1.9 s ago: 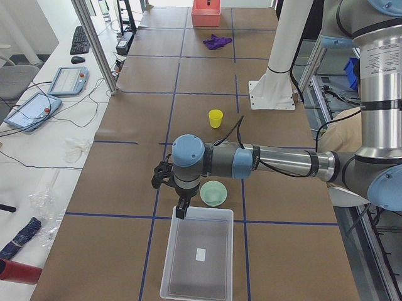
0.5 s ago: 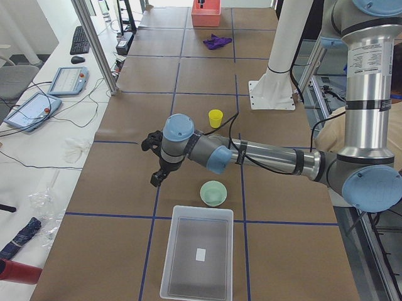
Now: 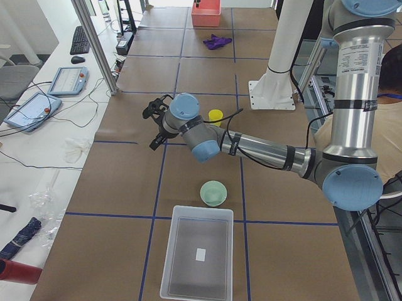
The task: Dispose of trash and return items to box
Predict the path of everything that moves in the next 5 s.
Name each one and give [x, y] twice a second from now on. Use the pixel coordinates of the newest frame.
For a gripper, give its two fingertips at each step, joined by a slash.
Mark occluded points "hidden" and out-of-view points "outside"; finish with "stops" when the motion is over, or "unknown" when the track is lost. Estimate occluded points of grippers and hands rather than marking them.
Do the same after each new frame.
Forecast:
yellow cup: [215, 119] [215, 119] [215, 119] [215, 119] [215, 119] [215, 119] [215, 118] [213, 116] [207, 126] [197, 149] [187, 173]
robot's left gripper: [153, 150]/[168, 136] [181, 130]/[190, 114] [201, 128]/[204, 114] [208, 129]/[209, 116] [215, 124]/[214, 113] [215, 127]/[214, 117] [217, 127]/[217, 120] [217, 123]/[217, 123] [201, 121]/[201, 120] [184, 144]/[185, 143] [179, 196]/[180, 195]

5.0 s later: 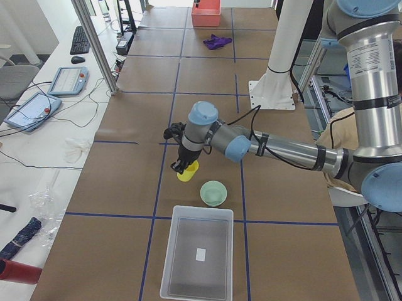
yellow cup: [187, 171] [190, 216] [202, 224] [216, 228] stops
robot's left gripper: [179, 193]/[180, 193] [182, 222]/[183, 222] [194, 227]/[195, 226] [211, 231]/[212, 231] [208, 238]/[220, 228] [190, 224]/[207, 211] [171, 200]/[186, 184] [160, 189]/[177, 173] [155, 184]/[172, 169] stops
robot's right gripper: [198, 11]/[197, 6] [198, 11]/[197, 6] [198, 11]/[197, 6] [198, 11]/[197, 6] [197, 11]/[196, 6] [195, 14]/[192, 10] [200, 26]/[199, 22] [213, 42]/[212, 36] [218, 47]/[217, 42] [218, 45]/[217, 44] [214, 39]/[214, 39]

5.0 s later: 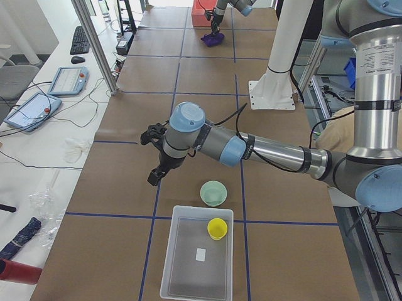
pale green bowl: [214, 193] [214, 193] [214, 193] [214, 193] [214, 193] [214, 193] [214, 193] [213, 194] [212, 194] [211, 194] [208, 184]
purple cloth: [213, 39] [208, 19] [205, 10] [206, 14] stops
robot's left gripper: [155, 184]/[172, 169] [155, 184]/[172, 169] [155, 184]/[172, 169] [155, 182]/[172, 167] [164, 173]/[176, 157] [189, 184]/[198, 168] [201, 188]/[207, 171] [208, 190]/[213, 176] [212, 191]/[215, 180] [213, 186]/[214, 185] [211, 175]/[212, 175]
robot's right gripper: [215, 40]/[214, 40] [208, 16]/[207, 16] [209, 3]/[207, 0] [207, 6]/[204, 1] [201, 13]/[200, 8] stops

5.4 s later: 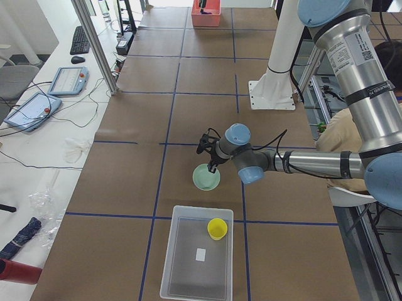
pale green bowl: [206, 177] [183, 196] [164, 215] [174, 221] [183, 226] [190, 229] stops
robot's left gripper: [210, 168]/[210, 167] [189, 176]/[189, 176] [172, 206]/[172, 206] [178, 215]/[178, 214] [191, 215]/[191, 215] [196, 218]/[196, 218] [191, 218]/[199, 209] [191, 196]/[203, 180] [206, 204]/[214, 184] [215, 216]/[221, 195] [197, 226]/[204, 202]
robot's right gripper: [203, 15]/[201, 10] [203, 15]/[202, 11] [203, 16]/[202, 11] [203, 16]/[201, 11] [203, 15]/[201, 10] [203, 15]/[201, 10] [202, 16]/[201, 11] [203, 16]/[201, 11] [207, 13]/[206, 8] [210, 9]/[209, 4] [211, 9]/[210, 4]

